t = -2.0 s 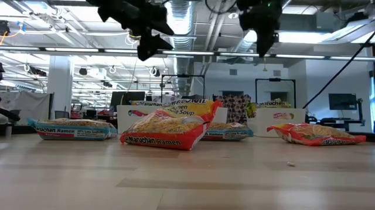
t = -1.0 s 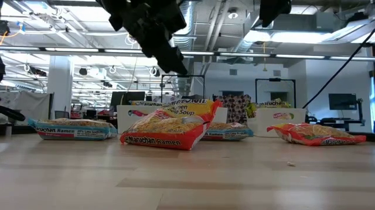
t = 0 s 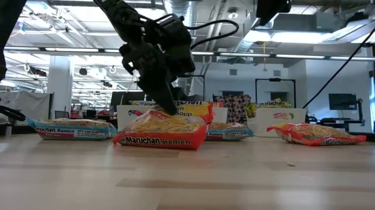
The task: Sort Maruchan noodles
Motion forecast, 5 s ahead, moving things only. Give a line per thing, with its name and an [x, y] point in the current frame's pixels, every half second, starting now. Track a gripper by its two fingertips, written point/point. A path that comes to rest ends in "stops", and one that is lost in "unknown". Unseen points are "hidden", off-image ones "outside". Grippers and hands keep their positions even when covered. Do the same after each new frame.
red-orange Maruchan ramen packet: [166, 127] [173, 120] [181, 110] [193, 95] [201, 94] [202, 106] [202, 106] [203, 108] [202, 114] stops
robot's left gripper: [180, 120]/[174, 112] [168, 110]/[168, 110] [184, 92]/[184, 92] [202, 76]/[202, 76] [200, 70]/[200, 70] [188, 80]/[188, 80] [182, 105]/[182, 105] [186, 112]/[186, 112] [188, 122]/[188, 122] [189, 107]/[189, 107] [182, 76]/[182, 76]
robot's right gripper: [259, 18]/[263, 27] [258, 21]/[261, 28] [256, 25]/[260, 31] [253, 32]/[258, 35] [254, 41]/[259, 41] [257, 45]/[262, 45] [253, 44]/[258, 44] [253, 44]/[257, 44] [250, 43]/[255, 44] stops

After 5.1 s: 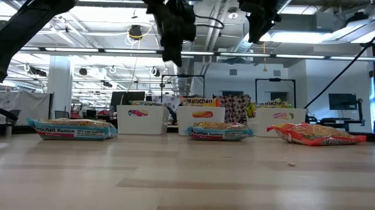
blue Maruchan ramen packet: [220, 131] [220, 131] [220, 131] [220, 131] [220, 131] [220, 131] [220, 131] [220, 131] [208, 131] [201, 129] [189, 118]
robot's left gripper: [180, 67]/[180, 67] [169, 26]/[169, 26] [150, 30]/[150, 30] [121, 28]/[121, 28] [114, 21]/[114, 21] [113, 22]/[113, 22] [110, 24]/[110, 24] [109, 25]/[109, 25] [109, 25]/[109, 25] [107, 28]/[107, 28] [99, 32]/[97, 27]
robot's right gripper: [250, 44]/[254, 44] [253, 48]/[257, 51] [260, 65]/[267, 70] [254, 56]/[261, 65] [255, 51]/[263, 62] [253, 62]/[259, 73] [232, 83]/[243, 96] [227, 113]/[243, 125] [217, 128]/[233, 140] [222, 132]/[225, 134] [207, 116]/[207, 116]

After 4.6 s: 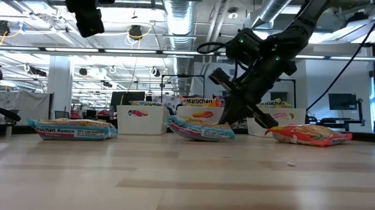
blue Maruchan ramen packet: [200, 129] [180, 101] [159, 53] [167, 45] [172, 50] [173, 52] [173, 51] [172, 51] [173, 55] [170, 64] [155, 70]
robot's left gripper: [104, 31]/[104, 31] [101, 36]/[99, 29] [121, 28]/[124, 14] [136, 34]/[139, 20] [148, 46]/[151, 30] [153, 57]/[156, 41] [159, 50]/[161, 32] [159, 44]/[159, 38] [157, 46]/[157, 43] [156, 57]/[156, 55] [144, 66]/[144, 66]
robot's right gripper: [222, 131]/[222, 132] [199, 105]/[200, 106] [177, 51]/[177, 51] [185, 45]/[185, 45] [191, 50]/[191, 50] [192, 51]/[192, 51] [191, 50]/[191, 50] [188, 45]/[188, 46] [185, 41]/[190, 49] [184, 32]/[193, 49] [194, 29]/[201, 43]

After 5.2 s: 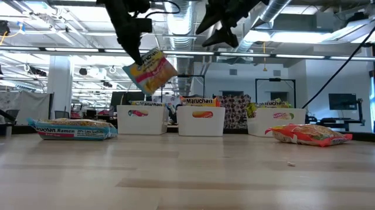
blue Maruchan ramen packet: [150, 72] [147, 66] [144, 69] [145, 86] [145, 99] [145, 107] [145, 113] [145, 115] stops
robot's left gripper: [141, 65]/[141, 64] [138, 55]/[137, 56] [135, 60]/[135, 60] [139, 74]/[138, 74] [138, 87]/[137, 87] [143, 91]/[142, 91] [143, 90]/[140, 91] [150, 73]/[150, 73] [155, 48]/[156, 42] [145, 43]/[144, 35] [128, 25]/[125, 14]
robot's right gripper: [196, 33]/[203, 46] [202, 43]/[209, 53] [211, 52]/[217, 61] [216, 56]/[222, 64] [216, 55]/[222, 64] [216, 55]/[222, 64] [217, 56]/[223, 64] [225, 60]/[231, 68] [267, 64]/[269, 73] [309, 87]/[310, 94] [323, 78]/[323, 88]

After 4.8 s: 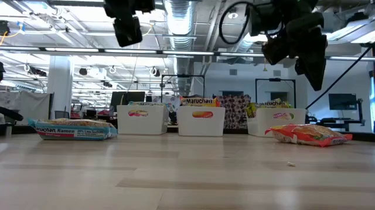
red-orange Maruchan ramen packet: [308, 135] [308, 135] [308, 135] [307, 135] [306, 135] [304, 135] [301, 134] [291, 126] [254, 98] [215, 69] [203, 72]
robot's left gripper: [135, 36]/[133, 27] [115, 13]/[111, 0] [117, 19]/[114, 7] [125, 29]/[125, 20] [129, 30]/[130, 21] [130, 30]/[130, 21] [129, 30]/[130, 21] [128, 29]/[128, 20] [124, 4]/outside [124, 11]/[125, 6] [124, 17]/[126, 13]
robot's right gripper: [319, 80]/[321, 89] [309, 84]/[300, 95] [313, 107]/[298, 112] [301, 114]/[289, 118] [305, 129]/[291, 133] [292, 134]/[282, 136] [289, 136]/[289, 136] [287, 116]/[287, 116] [259, 80]/[259, 80] [215, 53]/[215, 53] [207, 59]/[207, 59]

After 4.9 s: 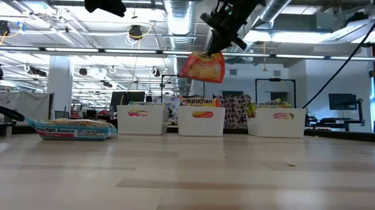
red-orange Maruchan ramen packet: [203, 67] [200, 92] [200, 97] [200, 99] [200, 100] [200, 100] [201, 102] stops
robot's left gripper: [125, 15]/[126, 11] [123, 21]/[125, 18] [122, 23]/[124, 21] [121, 24]/[123, 21] [122, 23]/[123, 21] [122, 23]/[123, 21] [122, 23]/[123, 20] [122, 23]/[123, 21] [121, 24]/[122, 21] [116, 27]/[117, 24] [101, 39]/[101, 36]
robot's right gripper: [207, 55]/[207, 55] [202, 80]/[202, 80] [203, 96]/[203, 96] [203, 96]/[204, 96] [192, 70]/[199, 73] [174, 78]/[181, 80] [180, 98]/[185, 99] [184, 106]/[189, 107] [176, 89]/[182, 91] [182, 72]/[187, 74] [211, 68]/[215, 70]

